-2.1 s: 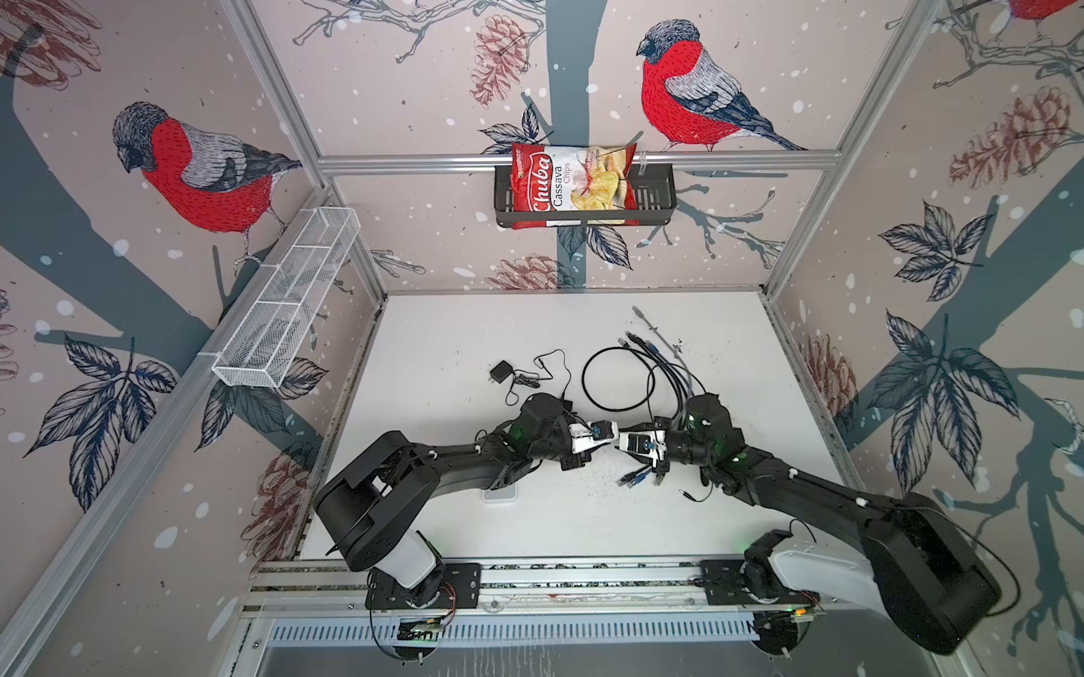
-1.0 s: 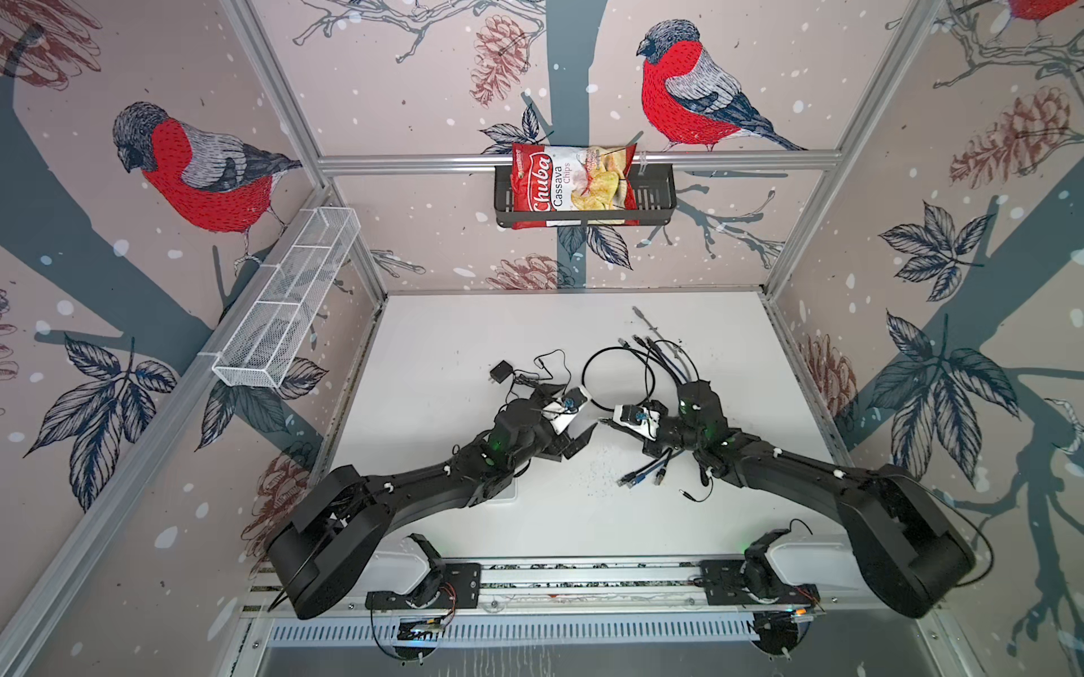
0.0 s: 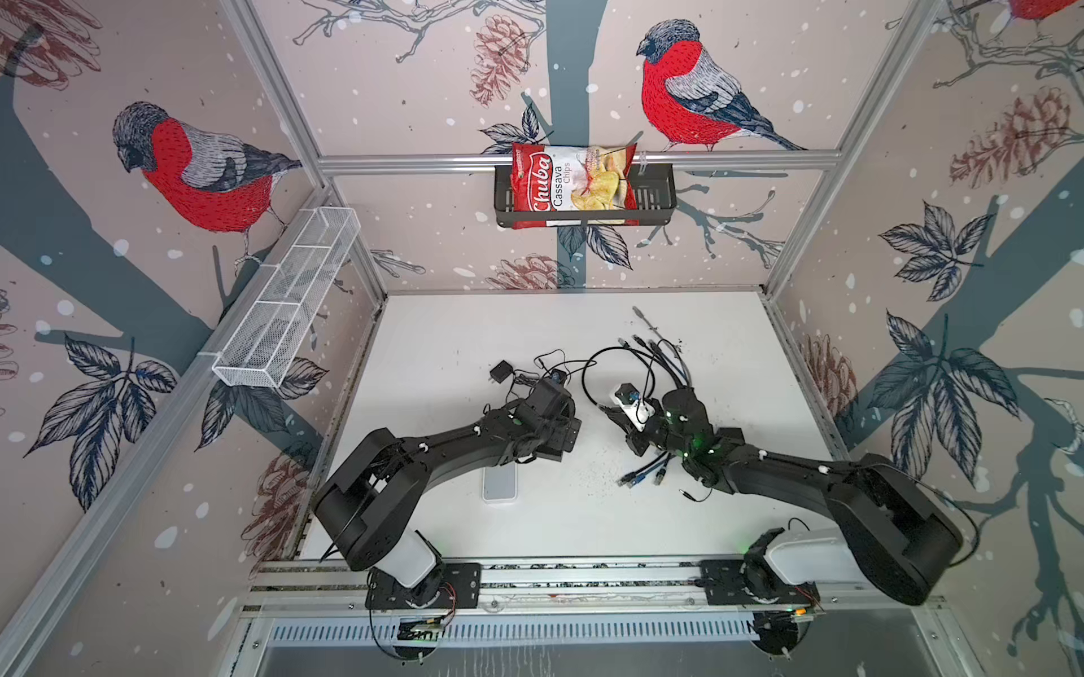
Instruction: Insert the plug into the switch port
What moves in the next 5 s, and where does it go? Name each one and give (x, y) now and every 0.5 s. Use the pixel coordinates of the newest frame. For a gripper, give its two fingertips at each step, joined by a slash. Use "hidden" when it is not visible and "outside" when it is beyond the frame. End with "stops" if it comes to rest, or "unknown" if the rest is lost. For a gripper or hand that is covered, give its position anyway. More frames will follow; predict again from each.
black network switch: (544, 410) (549, 408) (554, 412) (560, 416) (562, 418) stops
robot's left gripper: (535, 412)/(572, 427) (533, 427)/(567, 441) (538, 429)/(563, 440) stops
robot's right gripper: (610, 414)/(611, 412) (608, 418)/(609, 415) (605, 421)/(607, 419) (596, 424)/(598, 422) stops

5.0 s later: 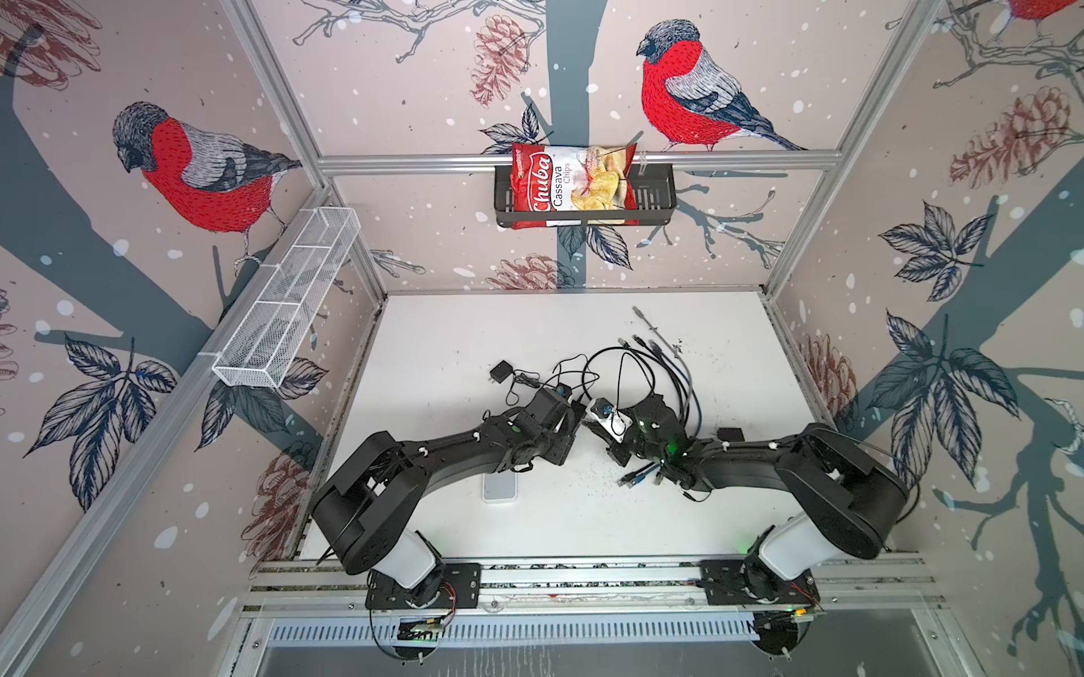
black network switch: (566, 423) (567, 425) (567, 428) (550, 410) (537, 403) (538, 408) stops
robot's left gripper: (545, 431)/(570, 444) (549, 433)/(573, 446) (552, 435)/(577, 448) (534, 422)/(561, 429) (525, 418)/(554, 422) (521, 407)/(560, 414) (543, 411)/(581, 424) (567, 405)/(602, 425) (585, 409)/(617, 434) (593, 412)/(623, 440) (617, 420)/(641, 455)
robot's right gripper: (592, 428)/(594, 426) (592, 430)/(593, 427) (591, 430)/(592, 428) (593, 397)/(601, 388) (630, 362)/(645, 354) (680, 367)/(691, 370) (682, 391)/(692, 395) (683, 395)/(692, 398) (686, 396)/(689, 397) (690, 395)/(691, 395) (693, 384)/(695, 385)

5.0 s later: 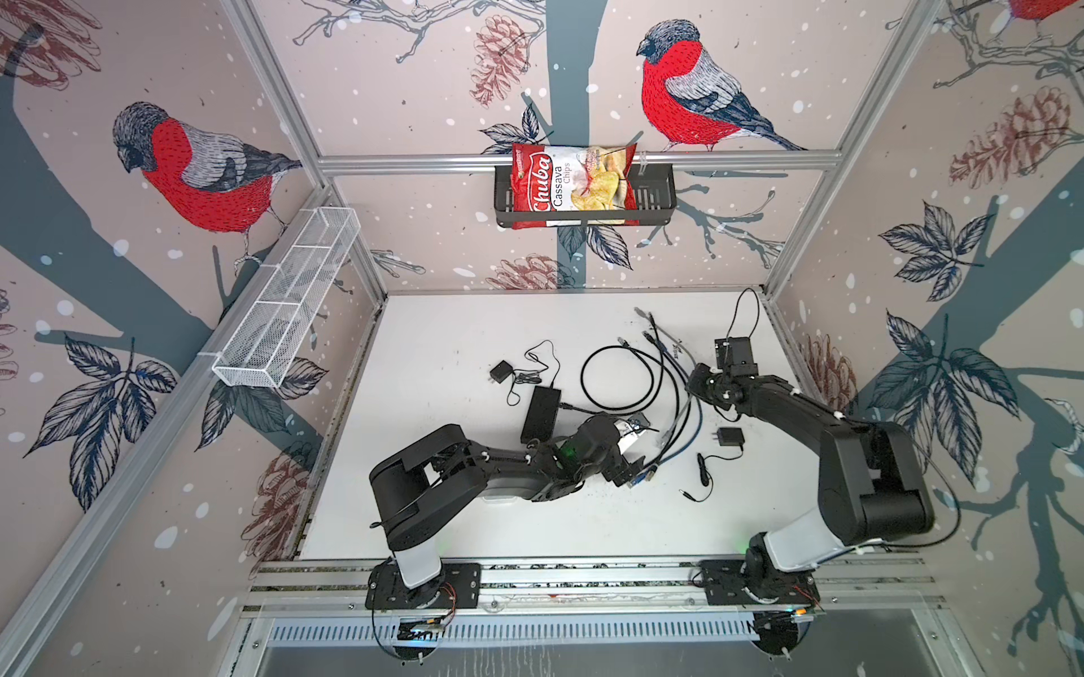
robot's left gripper: (617, 420)/(641, 455) (638, 431)/(659, 468) (652, 430)/(670, 458) (655, 432)/(667, 450) (659, 437)/(663, 442) (649, 439)/(652, 443) (617, 439)/(620, 443) (598, 448)/(600, 452) stops
robot's right gripper: (693, 384)/(695, 385) (693, 383)/(694, 384) (694, 385)/(695, 385) (695, 383)/(696, 384) (695, 382)/(696, 383) (689, 383)/(692, 385) (667, 373)/(673, 371) (636, 429)/(639, 416) (614, 452)/(613, 438) (606, 459)/(604, 446) (601, 457)/(599, 448)

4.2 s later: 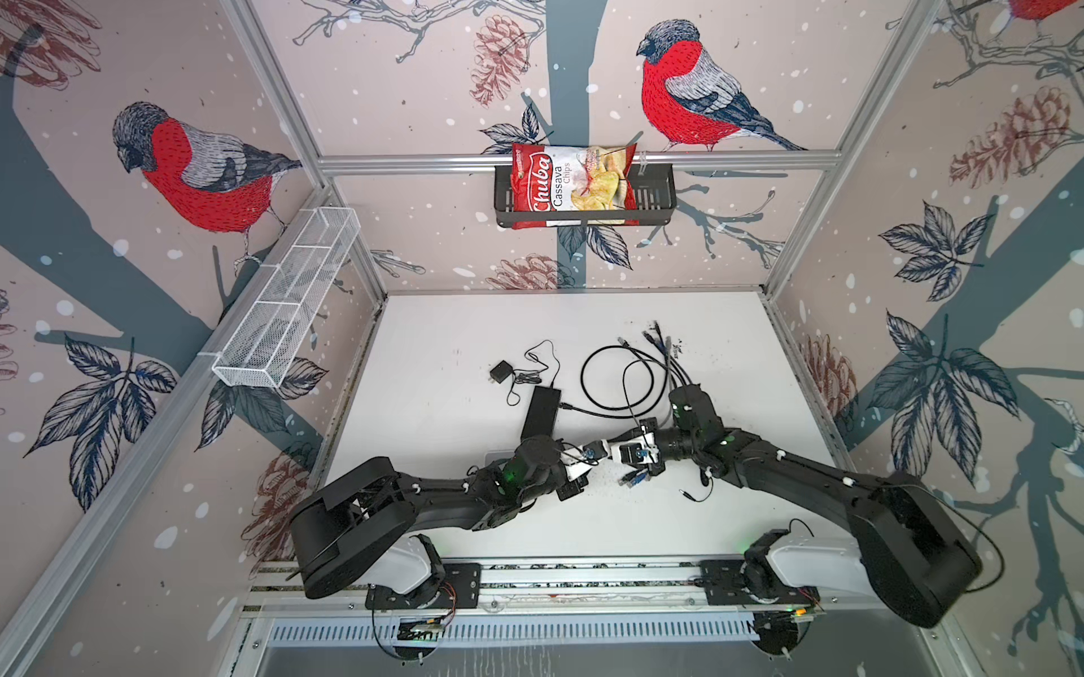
robot's left gripper: (595, 454)/(597, 459) (593, 454)/(596, 459) (592, 454)/(594, 459) (593, 450)/(596, 455) (594, 448)/(597, 453) (591, 447)/(594, 452) (590, 446)/(593, 450) (589, 445)/(592, 449) (555, 414)/(587, 447) (525, 411)/(561, 432) (524, 414)/(560, 432)
robot's right gripper: (609, 457)/(607, 443) (604, 458)/(601, 447) (601, 459)/(598, 447) (606, 454)/(604, 442) (603, 451)/(602, 446) (605, 449)/(603, 437) (603, 449)/(601, 439) (599, 445)/(599, 444) (598, 438)/(598, 436) (596, 427)/(597, 425) (594, 427)/(595, 424)

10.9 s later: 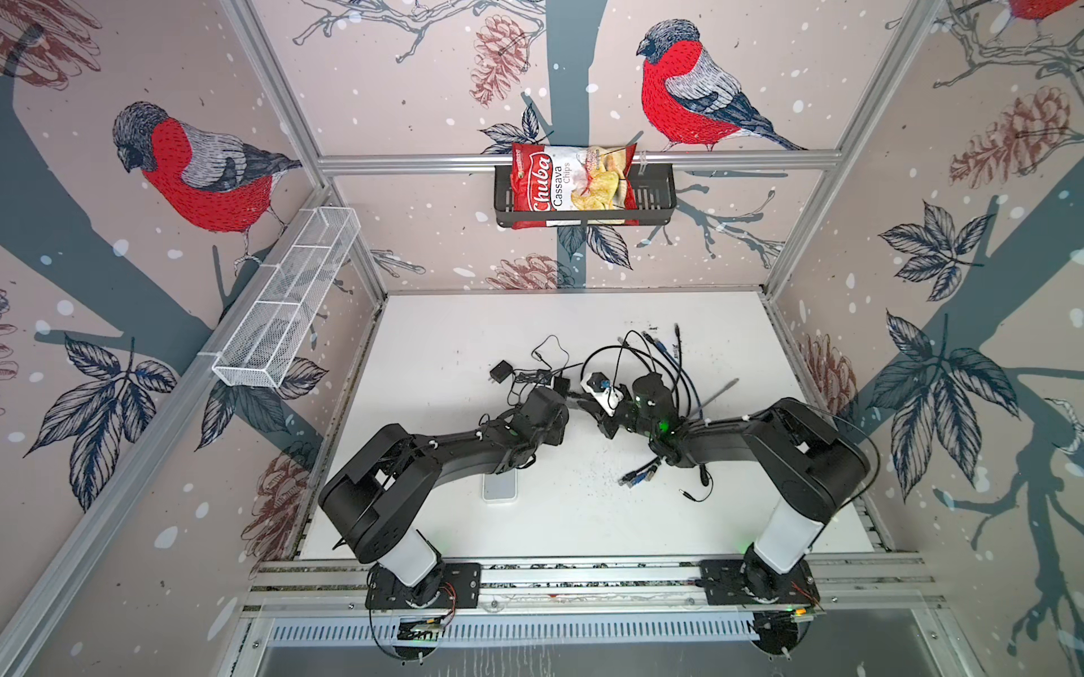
grey ethernet cable: (654, 411) (647, 408) (646, 408) (641, 408) (639, 408) (637, 408) (637, 408) (637, 408) (637, 408) (634, 404) (632, 399)
curved black ethernet cable: (672, 405) (672, 399) (672, 399) (672, 399) (672, 399) (672, 399) (672, 399) (673, 398) (674, 397) (669, 390) (664, 384)
robot's left gripper: (533, 411)/(559, 417) (522, 414)/(549, 416) (516, 410)/(553, 412) (537, 400)/(574, 410) (611, 429)/(637, 456) (636, 455)/(654, 486) (640, 460)/(651, 479) (643, 464)/(653, 481) (644, 469)/(645, 471) (625, 453)/(626, 456) (597, 439)/(599, 442)
robot's right gripper: (579, 402)/(583, 396) (608, 382)/(616, 374) (613, 386)/(644, 363) (662, 349)/(700, 356) (681, 372)/(717, 385) (688, 379)/(722, 393) (693, 385)/(724, 399) (693, 385)/(723, 398) (692, 384)/(720, 397) (677, 379)/(705, 384) (649, 400)/(676, 379)

